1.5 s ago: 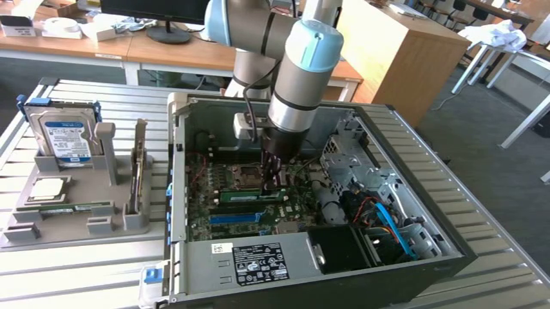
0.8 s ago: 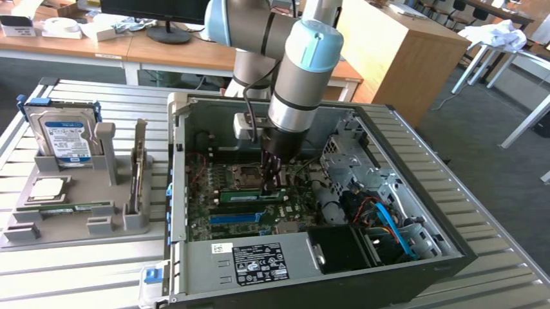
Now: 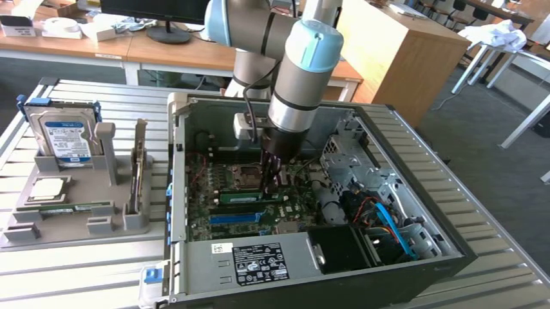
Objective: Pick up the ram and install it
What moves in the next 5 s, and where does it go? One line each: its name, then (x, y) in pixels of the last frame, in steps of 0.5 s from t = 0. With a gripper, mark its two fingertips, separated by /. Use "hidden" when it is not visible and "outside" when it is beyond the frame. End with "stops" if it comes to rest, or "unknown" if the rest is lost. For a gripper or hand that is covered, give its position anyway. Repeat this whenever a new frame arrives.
gripper: (264, 190)/(266, 198) (264, 190)/(266, 198) (264, 190)/(266, 198) (266, 186)/(268, 194) (267, 180)/(269, 188) (269, 174)/(271, 182) (271, 167)/(273, 175) (273, 161)/(275, 168) (274, 155)/(277, 163) (276, 149)/(279, 157) (278, 143)/(281, 151)

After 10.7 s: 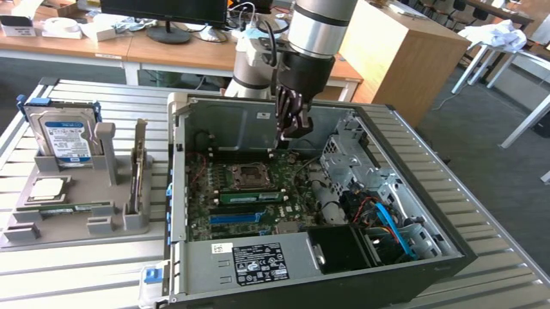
gripper: (281, 147)/(281, 147) (280, 150)/(280, 150) (279, 152)/(280, 152) (279, 154)/(279, 154) (278, 156)/(278, 156) (278, 157)/(278, 157) (278, 159)/(278, 159) stops

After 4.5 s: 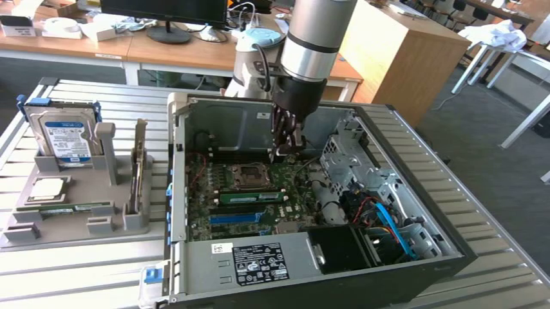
gripper: (277, 162)/(277, 162) (277, 162)/(277, 162) (280, 162)/(280, 162) (283, 162)/(283, 162) (286, 162)/(286, 162) (289, 162)/(289, 162) (291, 162)/(291, 162) (293, 162)/(293, 162) (293, 162)/(293, 162) (292, 163)/(292, 163) (291, 166)/(291, 166)

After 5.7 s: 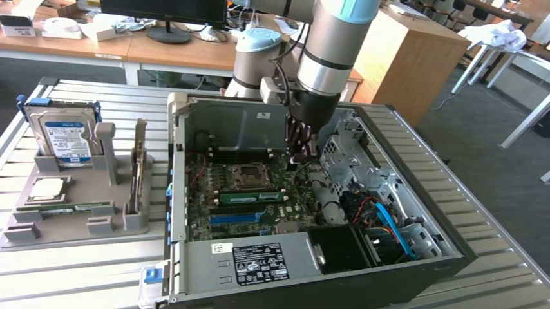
gripper: (290, 169)/(290, 169) (290, 171)/(290, 171) (289, 173)/(289, 173) (289, 174)/(289, 174) (288, 175)/(288, 175) (288, 176)/(288, 176) (288, 177)/(288, 177) (287, 178)/(287, 178) stops

